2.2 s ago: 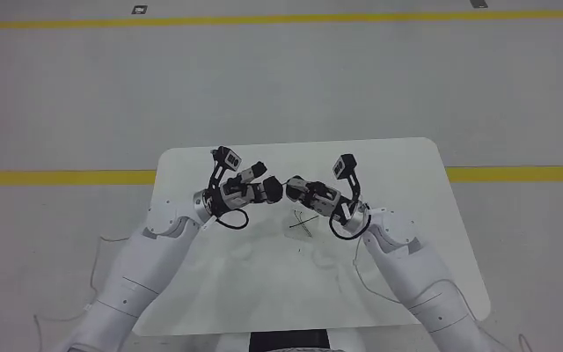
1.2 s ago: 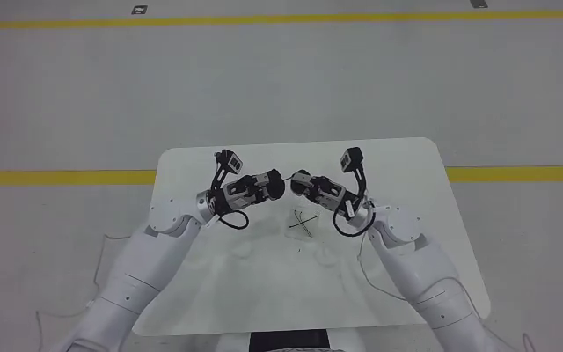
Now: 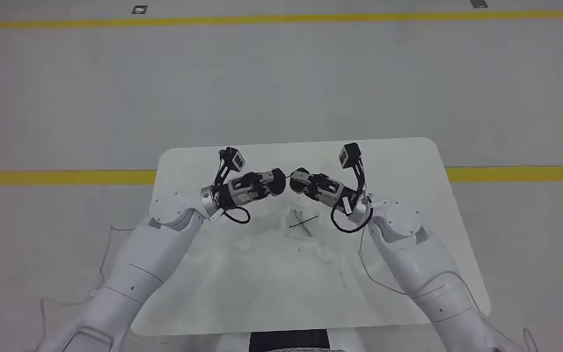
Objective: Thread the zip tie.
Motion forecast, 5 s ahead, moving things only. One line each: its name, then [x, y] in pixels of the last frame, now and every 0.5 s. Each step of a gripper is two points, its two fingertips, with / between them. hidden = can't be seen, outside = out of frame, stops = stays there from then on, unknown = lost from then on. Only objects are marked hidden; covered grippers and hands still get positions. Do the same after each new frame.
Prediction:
black zip tie: [281, 179] [280, 178] [279, 178] [278, 178] [274, 177] [264, 177] [247, 179] [236, 180] [225, 181] stops
robot's left gripper: [285, 177]/[283, 172] [286, 175]/[285, 172] [287, 175]/[286, 172] [287, 174]/[287, 174] [283, 172]/[283, 172] [275, 171]/[275, 171] [244, 176]/[243, 176] [231, 177]/[231, 177] stops
robot's right gripper: [291, 174]/[291, 174] [291, 172]/[291, 172] [290, 174]/[290, 174] [290, 175]/[290, 175] [309, 157]/[306, 173] [319, 159]/[314, 181] [319, 159]/[314, 181] [292, 191]/[314, 189] [290, 195]/[313, 191] [289, 212]/[326, 191] [283, 227]/[319, 205]

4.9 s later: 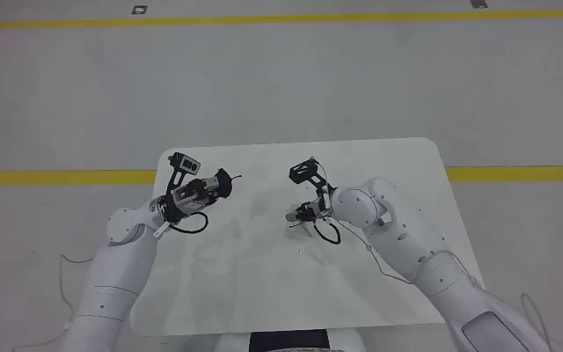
robot's right gripper: [285, 219]/[322, 198] [277, 231]/[313, 211] [273, 233]/[309, 212] [281, 230]/[311, 211] [294, 225]/[302, 219] stops

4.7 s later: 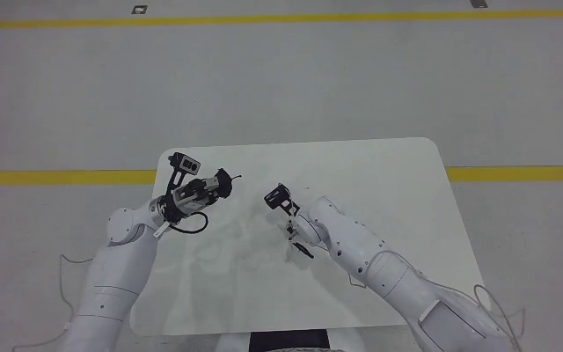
black zip tie: [225, 181] [225, 181] [225, 181] [225, 181] [225, 181] [225, 181] [225, 181] [230, 184] [241, 189] [252, 190] [259, 188]
black zip tie: hidden hidden hidden hidden hidden [302, 218] [298, 210] [296, 194] [293, 170] [288, 164] [282, 157]
robot's left gripper: [231, 177]/[231, 177] [231, 177]/[231, 177] [231, 177]/[231, 177] [231, 177]/[231, 177] [231, 177]/[231, 177] [231, 177]/[231, 177] [231, 177]/[231, 177] [233, 176]/[233, 176] [246, 188]/[246, 188] [257, 185]/[257, 185] [264, 182]/[263, 182]
robot's right gripper: [293, 225]/[300, 219] [300, 222]/[308, 215] [303, 225]/[311, 218] [305, 224]/[305, 223] [305, 220]/[305, 219] [304, 216]/[304, 216] [297, 205]/[297, 205] [295, 203]/[295, 203] [293, 157]/[293, 157] [288, 160]/[288, 160] [283, 152]/[283, 152]

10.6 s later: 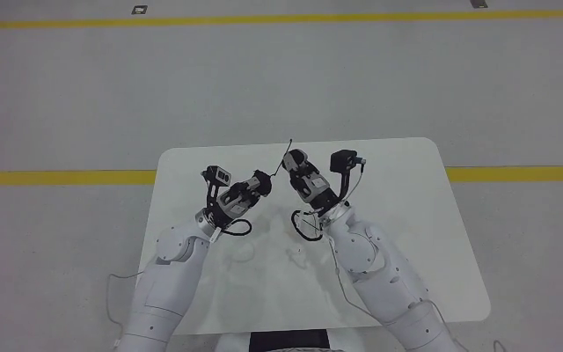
black zip tie: [262, 181] [261, 179] [262, 180] [260, 180] [251, 184] [242, 188] [240, 178] stops
black zip tie: [283, 158] [281, 160] [289, 155] [290, 153] [290, 153] [290, 153] [290, 153] [290, 153] [290, 153] [278, 150] [270, 148]
robot's left gripper: [269, 175]/[268, 175] [266, 171]/[266, 171] [267, 173]/[267, 173] [266, 173]/[265, 173] [260, 180]/[260, 180] [247, 183]/[247, 182] [241, 172]/[241, 172] [245, 169]/[244, 169] stops
robot's right gripper: [284, 153]/[285, 153] [283, 155]/[283, 155] [289, 151]/[289, 151] [291, 149]/[291, 149] [291, 149]/[291, 149] [291, 149]/[291, 149] [291, 149]/[291, 149] [291, 149]/[291, 149] [291, 149]/[291, 149] [276, 145]/[276, 145] [271, 145]/[271, 145]

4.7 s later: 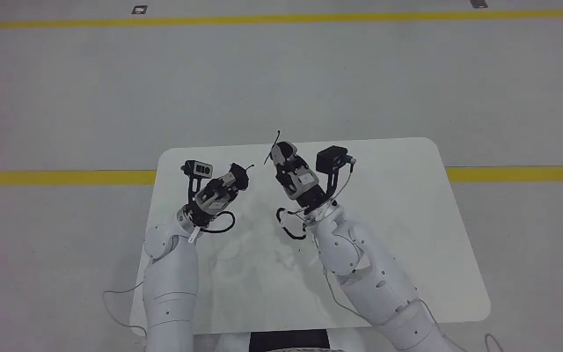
black zip tie: [272, 148] [268, 149] [263, 148] [260, 149] stops
robot's right gripper: [272, 145]/[273, 144] [269, 145]/[269, 145] [263, 144]/[264, 144] [260, 144]/[261, 144] [261, 145]/[262, 145] [261, 145]/[261, 145] [261, 144]/[262, 144] [262, 146]/[262, 146] [260, 149]/[261, 149] [259, 152]/[259, 152] [262, 153]/[263, 153]

